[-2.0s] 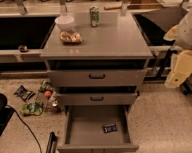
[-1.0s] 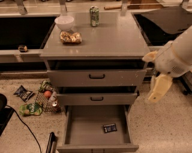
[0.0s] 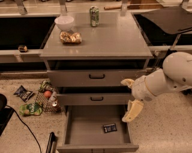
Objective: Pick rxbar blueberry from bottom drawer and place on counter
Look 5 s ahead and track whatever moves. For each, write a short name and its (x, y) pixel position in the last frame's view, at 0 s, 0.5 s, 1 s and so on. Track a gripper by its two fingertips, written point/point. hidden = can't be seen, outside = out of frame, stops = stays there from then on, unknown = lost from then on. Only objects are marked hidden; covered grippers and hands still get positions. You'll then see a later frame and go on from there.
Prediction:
robot gripper: (121, 82)/(123, 120) (124, 92)/(125, 127) (122, 98)/(124, 130) (120, 102)/(122, 132) (117, 105)/(120, 133) (118, 107)/(120, 133) (117, 110)/(118, 134) (115, 111)/(116, 134) (113, 112)/(115, 134) (111, 114)/(114, 136) (110, 115)/(112, 137)

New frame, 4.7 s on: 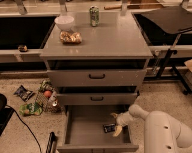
dark blue rxbar blueberry bar: (110, 128) (110, 128) (110, 128) (110, 128) (110, 128) (110, 129) (111, 130) (113, 127) (115, 126) (115, 123) (118, 118)
robot gripper: (111, 114)/(113, 136) (109, 116)/(112, 137) (108, 118)/(111, 138) (108, 120)/(110, 136) (108, 123)/(109, 134) (108, 124)/(109, 132) (109, 125)/(110, 133) (111, 122)/(112, 131) (112, 121)/(113, 130) (112, 118)/(114, 127) (115, 114)/(117, 123)

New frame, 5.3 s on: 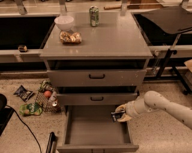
dark blue rxbar blueberry bar: (118, 116) (121, 114) (131, 109) (141, 101) (144, 90) (147, 79) (145, 58) (144, 56) (140, 51) (132, 43) (126, 32)
robot gripper: (116, 111)/(117, 120) (118, 109)/(120, 119) (127, 103)/(130, 114) (137, 95)/(140, 107) (139, 84)/(142, 96) (141, 74)/(145, 86) (140, 51)/(143, 65) (140, 49)/(142, 63) (136, 43)/(138, 58) (129, 35)/(131, 49) (123, 25)/(125, 38)

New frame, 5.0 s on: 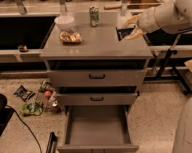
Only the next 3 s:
dark blue rxbar blueberry bar: (126, 32) (122, 29) (117, 32) (115, 37) (114, 40) (114, 42) (115, 44)
robot gripper: (123, 25)/(125, 38) (119, 22)/(120, 34) (114, 26)/(115, 36) (113, 31)/(113, 41) (112, 34)/(112, 43) (116, 30)/(114, 46) (121, 27)/(117, 48)

